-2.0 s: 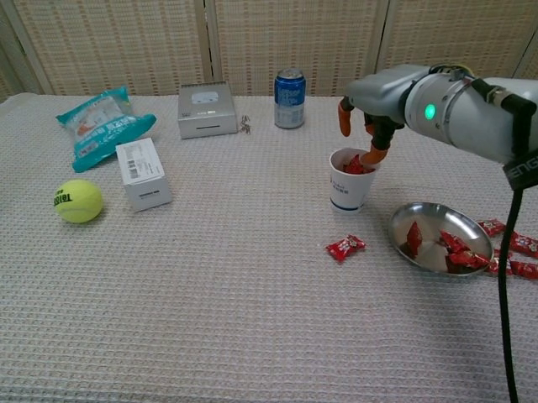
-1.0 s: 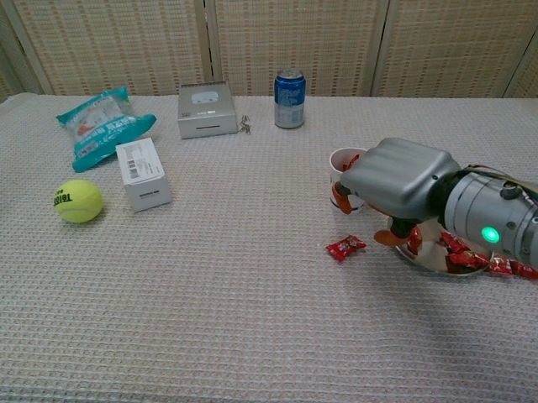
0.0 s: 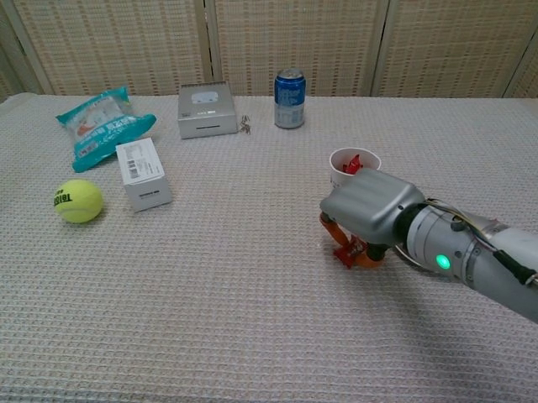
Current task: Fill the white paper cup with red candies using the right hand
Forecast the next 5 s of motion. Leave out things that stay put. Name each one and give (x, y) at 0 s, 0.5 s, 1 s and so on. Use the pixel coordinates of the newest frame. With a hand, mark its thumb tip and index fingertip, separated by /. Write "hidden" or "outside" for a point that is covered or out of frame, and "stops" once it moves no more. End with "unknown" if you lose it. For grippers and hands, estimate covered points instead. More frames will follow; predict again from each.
red wrapped candy: (351, 251) (341, 185) (348, 145) (351, 165) stops
red wrapped candy: hidden (492, 228) (492, 228) (492, 228) (492, 228) (492, 228) (492, 228) (492, 228) (497, 228) (472, 183) (409, 147)
red wrapped candy: hidden (414, 238) (414, 238) (414, 238) (414, 238) (414, 238) (414, 238) (414, 238) (411, 238) (403, 238) (400, 237)
red wrapped candy: hidden (453, 243) (453, 243) (453, 243) (453, 243) (453, 243) (453, 243) (453, 243) (451, 241) (440, 234) (434, 233)
red wrapped candy: hidden (468, 259) (468, 259) (468, 259) (468, 259) (468, 259) (468, 259) (468, 259) (466, 258) (457, 254) (454, 255)
robot hand with orange fingertips: (357, 260)/(346, 244) (345, 194)/(336, 177) (352, 154)/(346, 138) (362, 160)/(351, 138) (428, 171)/(412, 149) (530, 219)/(507, 193) (512, 236)/(493, 215) (501, 236)/(488, 222) (505, 232)/(500, 218) (481, 188)/(479, 175) (416, 151)/(414, 139)

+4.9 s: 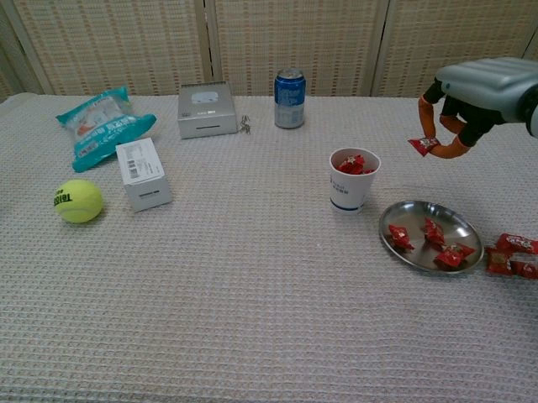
red wrapped candy: (425, 145) (369, 152) (359, 157) (364, 159) (364, 159) (364, 159) (364, 159) (364, 159) (364, 159) (364, 161) (363, 164)
red wrapped candy: (517, 244) (517, 244) (517, 244) (517, 244) (517, 244) (517, 245) (524, 250) (484, 179) (413, 143) (359, 152) (352, 158)
robot hand with orange fingertips: (432, 150)/(430, 138) (376, 159)/(373, 146) (369, 163)/(357, 139) (381, 154)/(354, 108) (493, 211)/(458, 174) (536, 251)/(506, 230) (527, 260)/(513, 241) (485, 190)/(476, 171) (414, 151)/(408, 134) (362, 160)/(357, 144) (362, 166)/(351, 143)

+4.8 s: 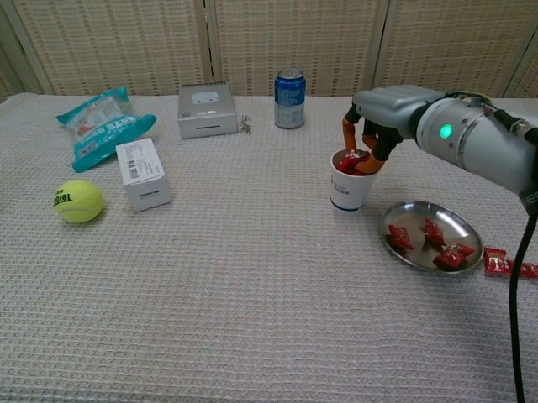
red wrapped candy: (524, 269) (524, 269) (524, 269) (524, 269) (524, 269) (524, 269) (525, 257) (464, 182) (372, 139) (360, 154) (360, 152)
robot hand with orange fingertips: (357, 167)/(351, 151) (370, 164)/(351, 132) (407, 175)/(377, 131) (519, 239)/(490, 206) (536, 281)/(527, 258) (534, 282)/(517, 260) (534, 270)/(521, 249) (469, 194)/(462, 175) (374, 150)/(370, 133) (361, 163)/(358, 147) (360, 160)/(343, 127)

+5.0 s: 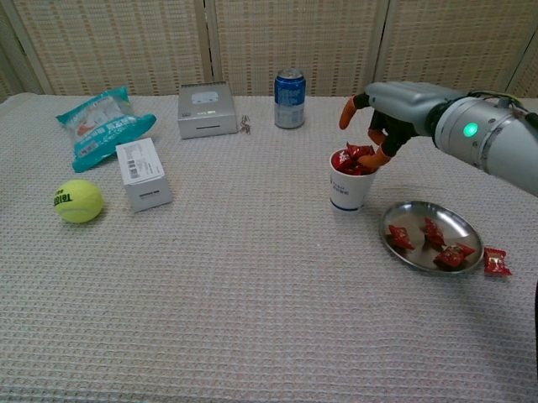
red wrapped candy: (496, 262) (496, 262) (496, 262) (496, 262) (496, 265) (498, 269) (499, 271) (501, 261) (464, 193) (420, 136) (373, 131)
robot hand with orange fingertips: (360, 160)/(343, 127) (410, 180)/(389, 148) (485, 229)/(464, 202) (519, 266)/(494, 239) (513, 276)/(488, 252) (511, 278)/(490, 257) (511, 280)/(495, 262) (511, 267)/(499, 255) (471, 199)/(462, 187) (426, 143)/(419, 131) (380, 138)/(375, 126)

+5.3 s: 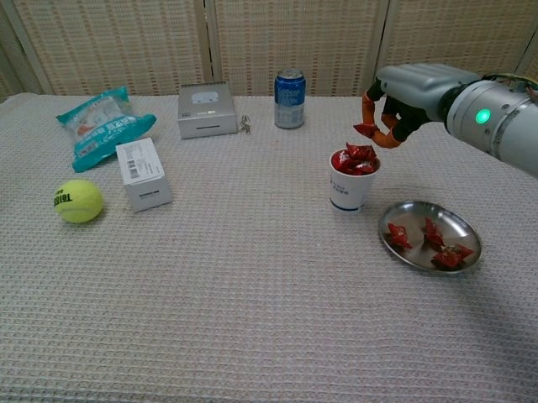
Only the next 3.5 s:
red wrapped candy: (366, 129) (358, 139) (358, 147) stops
robot hand with orange fingertips: (373, 136)/(369, 124) (367, 145)/(361, 133) (367, 154)/(361, 141) (365, 156)/(359, 143) (368, 152)/(359, 142) (378, 144)/(364, 132) (393, 128)/(367, 91) outside

